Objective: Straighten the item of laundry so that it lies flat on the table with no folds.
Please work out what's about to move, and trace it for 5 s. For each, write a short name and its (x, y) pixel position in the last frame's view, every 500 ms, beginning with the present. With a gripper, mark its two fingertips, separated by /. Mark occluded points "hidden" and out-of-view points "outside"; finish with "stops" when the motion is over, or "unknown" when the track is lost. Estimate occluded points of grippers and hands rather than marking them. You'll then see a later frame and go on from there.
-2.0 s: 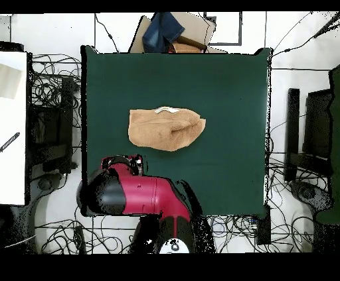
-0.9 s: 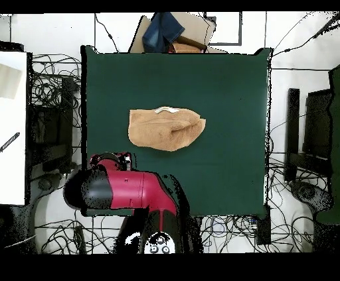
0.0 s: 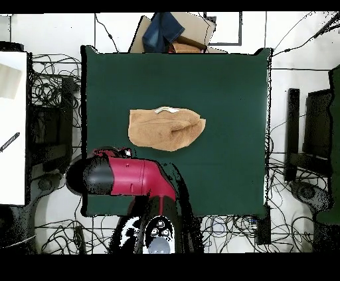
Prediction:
gripper: (113, 151)/(125, 150) (109, 149)/(121, 148) (109, 142)/(120, 140) (105, 140)/(117, 139) (102, 140)/(114, 139) (106, 137)/(118, 136) (109, 139)/(120, 138) (110, 142)/(121, 141) (110, 141)/(121, 140) (104, 133)/(115, 133) (107, 131)/(118, 131)

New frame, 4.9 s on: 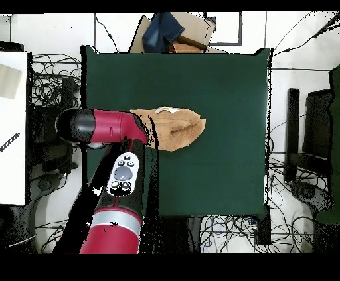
gripper: (105, 131)/(116, 131) (114, 132)/(124, 132) (113, 132)/(124, 132) (113, 125)/(124, 125) (118, 119)/(129, 119) (123, 120)/(134, 121) (125, 121)/(135, 121) (124, 118)/(134, 119) (124, 116)/(134, 116) (124, 114)/(134, 114) (123, 113)/(133, 113)

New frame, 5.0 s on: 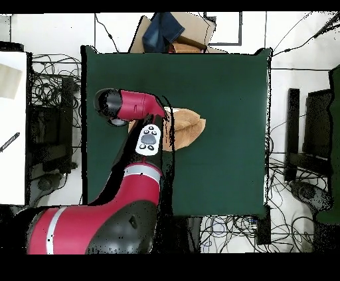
gripper: (123, 113)/(133, 113) (122, 111)/(132, 111) (122, 111)/(132, 111) (124, 103)/(134, 102) (126, 103)/(135, 102) (126, 99)/(136, 98) (129, 97)/(139, 96) (129, 100)/(139, 99) (133, 105)/(142, 104) (133, 108)/(142, 107) (128, 111)/(137, 110)

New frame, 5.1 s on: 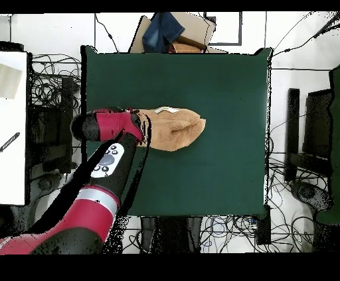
gripper: (126, 111)/(135, 110) (125, 111)/(134, 110) (131, 110)/(141, 109) (134, 112)/(143, 111) (131, 116)/(139, 115) stops

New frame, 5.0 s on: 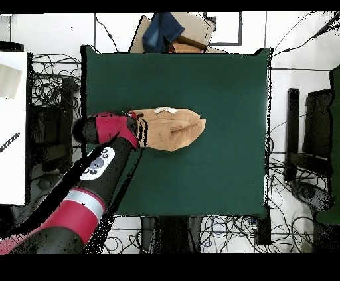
gripper: (130, 114)/(139, 113) (130, 114)/(138, 113) (130, 114)/(139, 113) (129, 114)/(137, 113) (122, 113)/(131, 112) (128, 110)/(137, 109) (133, 111)/(142, 110) (129, 113)/(138, 112) stops

